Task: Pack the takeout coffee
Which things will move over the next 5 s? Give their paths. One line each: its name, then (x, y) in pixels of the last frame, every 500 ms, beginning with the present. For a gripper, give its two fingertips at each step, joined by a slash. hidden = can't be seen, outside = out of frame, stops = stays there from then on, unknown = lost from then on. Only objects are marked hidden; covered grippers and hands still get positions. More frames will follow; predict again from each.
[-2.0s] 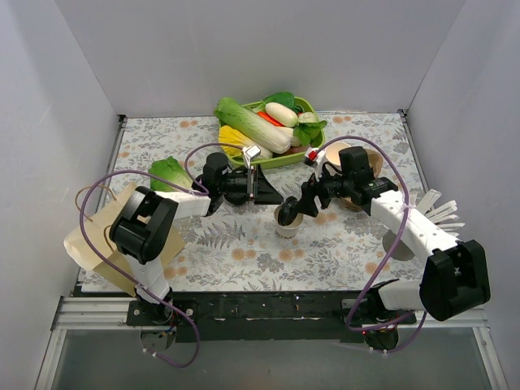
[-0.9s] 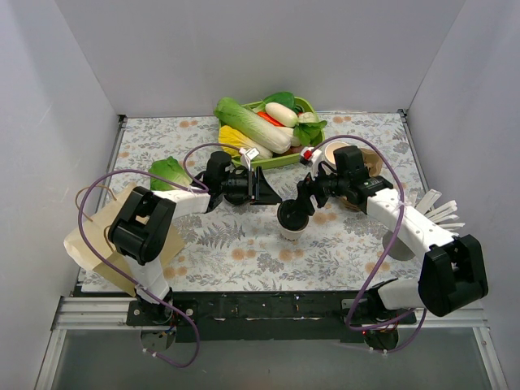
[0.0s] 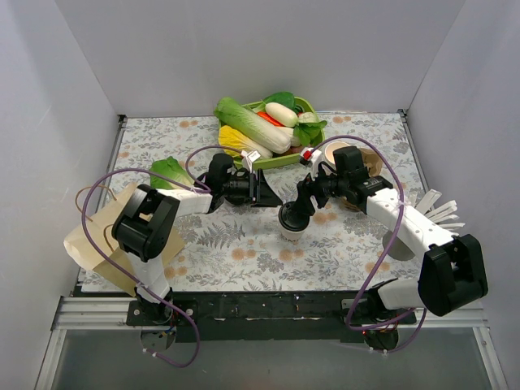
black cup lid: (293, 216) (292, 215) (292, 216) (293, 217) (295, 220) (298, 222) (299, 222) (300, 223) (301, 225) stops
white paper coffee cup: (292, 224) (294, 225) (294, 225) (294, 225) (296, 226) (298, 228) (298, 228) (299, 229) stops
robot's left gripper: (277, 205)/(283, 203) (277, 209)/(282, 206) (278, 210)/(283, 208) (282, 213)/(286, 212) (287, 213)/(292, 213) (290, 213)/(295, 214) (289, 211)/(295, 212) (290, 208)/(294, 209) (289, 213)/(293, 214) (289, 217)/(293, 218) (290, 218)/(294, 220)
robot's right gripper: (291, 207)/(301, 193) (291, 206)/(301, 192) (291, 206)/(301, 192) (297, 204)/(308, 190) (302, 209)/(315, 195) (302, 214)/(315, 200) (304, 217)/(317, 204) (306, 219)/(319, 208) (305, 225)/(317, 212) stops

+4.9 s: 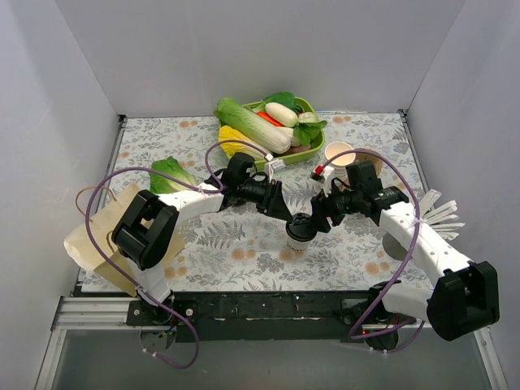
robot's left gripper: (289, 218)/(293, 219) (290, 220)/(294, 222) (288, 222)/(292, 224) (288, 222)/(292, 224) (288, 222)/(292, 224) (288, 223)/(292, 225) (288, 223)/(292, 225) (288, 223)/(292, 225) (289, 222)/(293, 224) (288, 225)/(293, 228) (289, 228)/(293, 230)
robot's right gripper: (306, 226)/(315, 215) (307, 230)/(316, 219) (306, 232)/(313, 220) (304, 234)/(314, 219) (308, 229)/(317, 214) (304, 236)/(307, 214) (299, 240)/(299, 216) stops

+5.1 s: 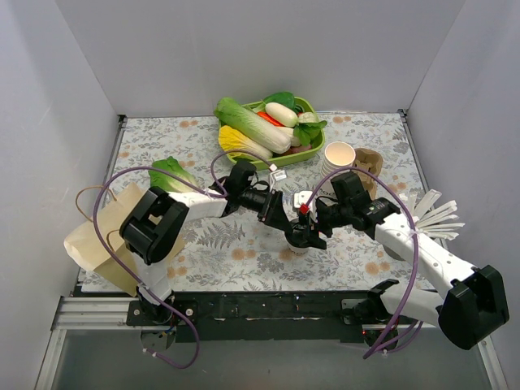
black cup lid: (299, 233) (299, 233) (299, 233) (299, 232) (299, 231) (299, 227) (296, 209) (283, 174) (283, 165) stops
white paper coffee cup: (299, 237) (299, 237) (298, 237) (298, 236) (298, 235) (297, 233) (296, 218) (283, 181) (283, 171) stops
robot's left gripper: (289, 229)/(293, 231) (289, 231)/(293, 229) (288, 232)/(291, 229) (288, 230)/(293, 228) (288, 216)/(293, 219) (279, 189)/(286, 193) (271, 172)/(279, 177) (265, 168)/(273, 173) (261, 167)/(271, 173) (260, 156)/(271, 167) (252, 156)/(263, 171)
robot's right gripper: (299, 243)/(300, 219) (298, 244)/(298, 220) (298, 244)/(297, 221) (300, 243)/(297, 220) (300, 242)/(297, 219) (300, 235)/(298, 213) (294, 215)/(296, 195) (279, 179)/(284, 159) (278, 170)/(285, 151) (280, 169)/(289, 150) (282, 160)/(293, 140)

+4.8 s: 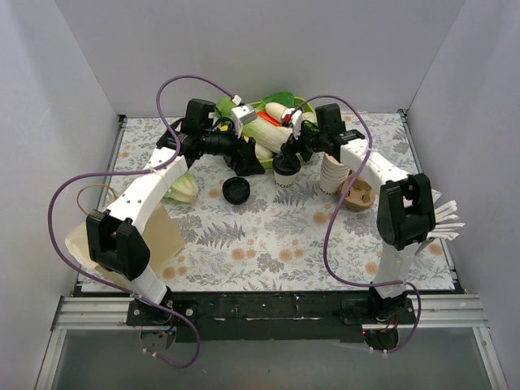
brown two-cup carrier: (363, 178) (363, 178) (363, 178) (363, 178) (363, 178) (363, 178) (363, 178) (367, 177) (373, 164) (378, 155) (343, 202)
robot's left gripper: (254, 156)/(265, 170) (251, 148)/(262, 165) (253, 146)/(265, 166) (252, 163)/(265, 185) stops
robot's right gripper: (280, 164)/(291, 145) (299, 158)/(311, 137) (355, 179)/(369, 171) (363, 177)/(374, 176) (358, 172)/(371, 172) (358, 174)/(372, 176) (358, 176)/(369, 178) (365, 176)/(374, 177) (369, 167)/(379, 166) (376, 154)/(387, 152) (338, 197)/(343, 187)

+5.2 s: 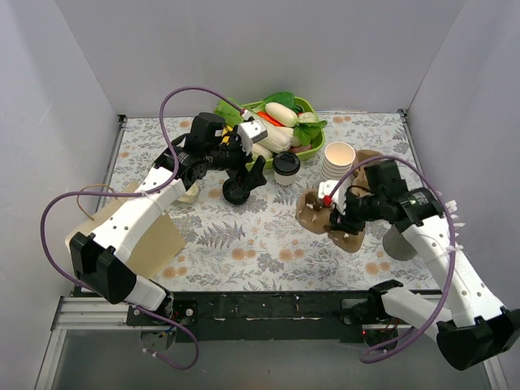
brown two-cup carrier: (330, 220) (344, 256) (339, 256) stops
brown paper bag: (124, 237) (124, 237) (124, 237) (124, 237) (124, 237) (125, 238) (124, 240) (124, 241) (129, 239) (163, 228) (215, 225)
robot's left gripper: (252, 161)/(267, 182) (250, 161)/(264, 182) (251, 112)/(269, 138) (195, 46)/(235, 70) (143, 64)/(188, 84) (130, 75)/(177, 93) (129, 80)/(175, 97) (130, 81)/(176, 99) (126, 85)/(172, 102) (128, 98)/(172, 117) (178, 154)/(204, 176)
robot's right gripper: (331, 226)/(332, 214) (345, 260)/(342, 249) (330, 240)/(329, 219) (230, 176)/(234, 158) (140, 180)/(152, 161) (143, 187)/(153, 174) (142, 196)/(151, 183) (140, 203)/(148, 191) (147, 198)/(149, 196) (190, 186)/(190, 186) (242, 172)/(242, 172)

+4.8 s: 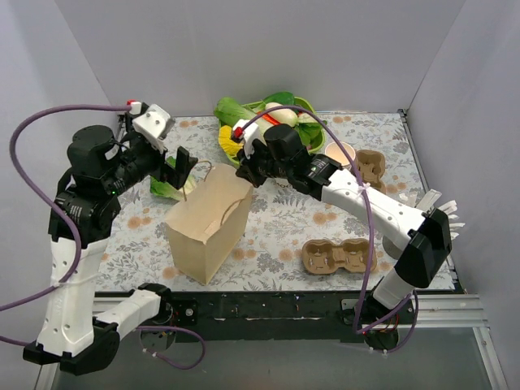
brown paper bag: (209, 224) (227, 226) (227, 214) (224, 206) (224, 206) (224, 207) (224, 211) (221, 212) (223, 213) (225, 215) (226, 216)
robot's left gripper: (166, 135)/(198, 158) (188, 167)/(209, 185) (199, 186)/(215, 200) (191, 175)/(210, 188) (200, 182)/(206, 186) (205, 186)/(207, 188) (204, 189)/(205, 190) (204, 191)/(205, 192) (205, 193)/(206, 195) stops
robot's right gripper: (236, 173)/(236, 173) (247, 170)/(247, 170) (244, 156)/(244, 156) (244, 157)/(244, 157) (245, 158)/(245, 158) (245, 159)/(245, 159) (290, 161)/(300, 151) (335, 243)/(334, 229) (345, 263)/(341, 248) (344, 261)/(340, 248) (343, 259)/(340, 247)

